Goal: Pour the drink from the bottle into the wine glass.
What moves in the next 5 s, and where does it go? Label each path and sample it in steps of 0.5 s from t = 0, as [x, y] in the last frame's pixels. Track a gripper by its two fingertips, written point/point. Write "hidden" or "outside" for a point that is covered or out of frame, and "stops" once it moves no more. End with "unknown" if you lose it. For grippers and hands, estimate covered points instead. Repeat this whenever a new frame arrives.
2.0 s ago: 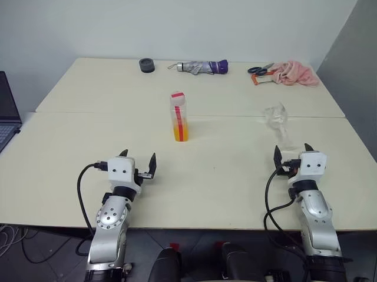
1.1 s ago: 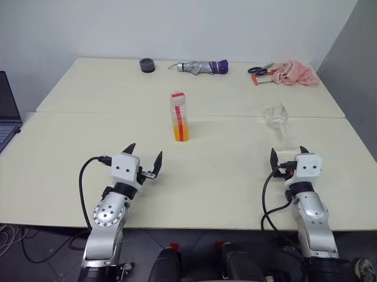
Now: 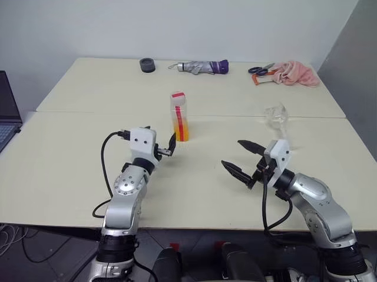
clear bottle with orange drink: [180, 118] [180, 118] [179, 118] [181, 118] [181, 118] [181, 118] [181, 118] [186, 125] [199, 137] [206, 148] [208, 150]
white bottle cap with red stripe: [177, 97] [177, 97] [176, 96] [178, 97] [178, 97] [179, 97] [179, 97] [183, 104] [197, 116] [206, 129] [208, 132]
left gripper: [150, 126]/[176, 132] [163, 120]/[188, 124] [162, 112]/[188, 114] [165, 107]/[191, 108] [166, 104]/[192, 105] [169, 103]/[191, 105] [173, 103]/[188, 104] [186, 108]/[198, 114] [206, 122]/[212, 131] [217, 136]/[220, 147] [219, 140]/[221, 152]
right gripper: [221, 160]/[237, 141] [217, 165]/[232, 145] [216, 164]/[232, 144] [215, 163]/[231, 142] [214, 162]/[230, 140] [213, 161]/[229, 139] [213, 161]/[229, 140] [214, 162]/[230, 141] [209, 161]/[224, 137] [200, 146]/[216, 123] [193, 140]/[209, 117]

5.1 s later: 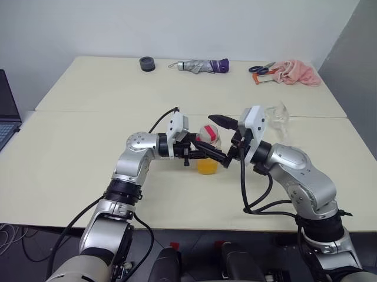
clear bottle with orange drink: [208, 150] [208, 153] [210, 155] [213, 150] [214, 146] [215, 147] [215, 147] [218, 143] [221, 140] [216, 142] [215, 145]
white bottle cap with red stripe: [209, 133] [209, 137] [212, 139] [215, 132] [217, 129] [217, 129] [217, 129] [221, 125] [224, 122] [219, 124] [218, 127]
left gripper: [219, 140]/[221, 152] [220, 144]/[222, 156] [223, 145]/[225, 158] [227, 140]/[228, 152] [227, 136]/[229, 148] [227, 137]/[229, 149] [227, 137]/[229, 149] [231, 134]/[232, 146] [233, 131]/[235, 143] [229, 133]/[230, 145] [228, 135]/[229, 147]
right gripper: [191, 140]/[208, 116] [196, 142]/[202, 127] [202, 148]/[210, 128] [203, 138]/[225, 118] [198, 127]/[224, 114] [205, 127]/[217, 117] [210, 141]/[214, 121] [206, 129]/[223, 114] [206, 119]/[229, 110] [207, 125]/[217, 114] [212, 135]/[221, 115]

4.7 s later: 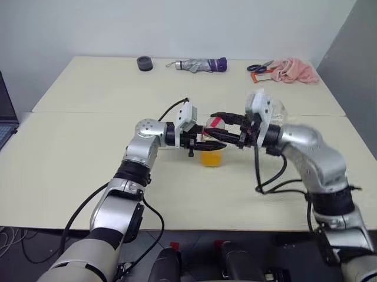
right gripper: [204, 129]/[210, 116] [217, 139]/[228, 114] [213, 134]/[229, 109] [211, 130]/[233, 106] [217, 134]/[238, 111] [223, 139]/[243, 116] [209, 136]/[230, 111] [206, 130]/[228, 106] [210, 130]/[231, 107] [211, 133]/[233, 109] [212, 134]/[233, 112]

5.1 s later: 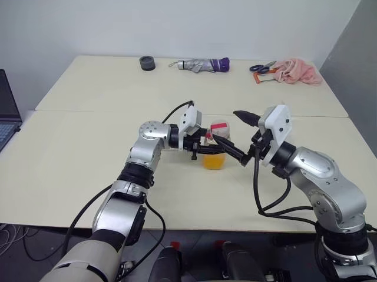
clear bottle with orange drink: [216, 147] [216, 147] [215, 148] [214, 150] [212, 149] [205, 148] [198, 145] [168, 134] [134, 121] [118, 116] [117, 116]
white bottle cap with red stripe: [220, 129] [219, 129] [220, 129] [228, 126] [240, 122] [279, 150] [300, 163] [304, 165] stops
left gripper: [228, 137]/[230, 149] [228, 137]/[229, 150] [228, 138]/[229, 151] [226, 140]/[228, 153] [224, 140]/[225, 152] [217, 138]/[219, 149] [208, 134]/[212, 145] [173, 121]/[181, 130] [132, 106]/[144, 111] [110, 103]/[131, 107] [107, 109]/[133, 113]
right gripper: [212, 135]/[233, 112] [210, 135]/[228, 112] [210, 134]/[224, 115] [219, 124]/[222, 120] [230, 120]/[234, 115] [268, 148]/[272, 144] [291, 165]/[302, 153] [254, 163]/[266, 146] [203, 157]/[216, 135] [180, 157]/[192, 132] [177, 159]/[189, 134]

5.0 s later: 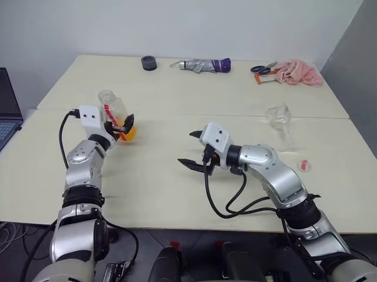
clear bottle with orange drink: [117, 116] [117, 116] [118, 116] [115, 117] [114, 117] [113, 118] stops
clear wine glass: [280, 126] [280, 126] [280, 126] [280, 126] [280, 126] [281, 125] [275, 124] [245, 103] [237, 103] [240, 118] [237, 128]
left gripper: [107, 109]/[133, 113] [103, 122]/[130, 125] [110, 139]/[135, 145] [164, 136]/[181, 153] [182, 144]/[192, 167] [193, 148]/[199, 174] [196, 147]/[202, 172] [185, 142]/[194, 166] [175, 142]/[186, 165] [171, 145]/[182, 168] [167, 145]/[178, 167]
right gripper: [177, 159]/[189, 134] [180, 164]/[191, 139] [199, 164]/[213, 141] [259, 116]/[277, 106] [267, 128]/[280, 116] [277, 135]/[282, 128] [281, 135]/[284, 131] [248, 119]/[251, 115] [235, 120]/[239, 116] [233, 134]/[237, 131] [227, 142]/[232, 139]

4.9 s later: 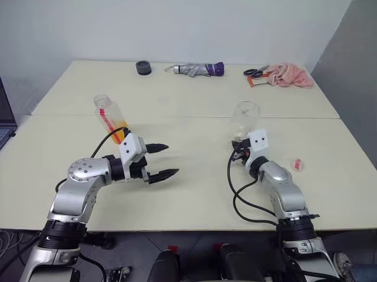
clear wine glass: [242, 128] [216, 126] [202, 125] [200, 126] [200, 126] [199, 126] [200, 126] [201, 126] stops
left gripper: [169, 146]/[180, 169] [156, 138]/[171, 158] [148, 133]/[165, 152] [146, 130]/[164, 150] [148, 128]/[166, 148] [136, 140]/[158, 154] [106, 151]/[133, 155] [93, 143]/[122, 143] [92, 129]/[122, 130] [94, 120]/[124, 122] [100, 122]/[129, 124]
right gripper: [232, 143]/[236, 140] [207, 139]/[213, 136] [194, 139]/[202, 136] [190, 145]/[202, 137] [195, 155]/[211, 141] [206, 164]/[221, 147] [203, 178]/[215, 155] [199, 182]/[209, 156] [196, 180]/[207, 153] [195, 181]/[205, 153] [196, 187]/[205, 159]

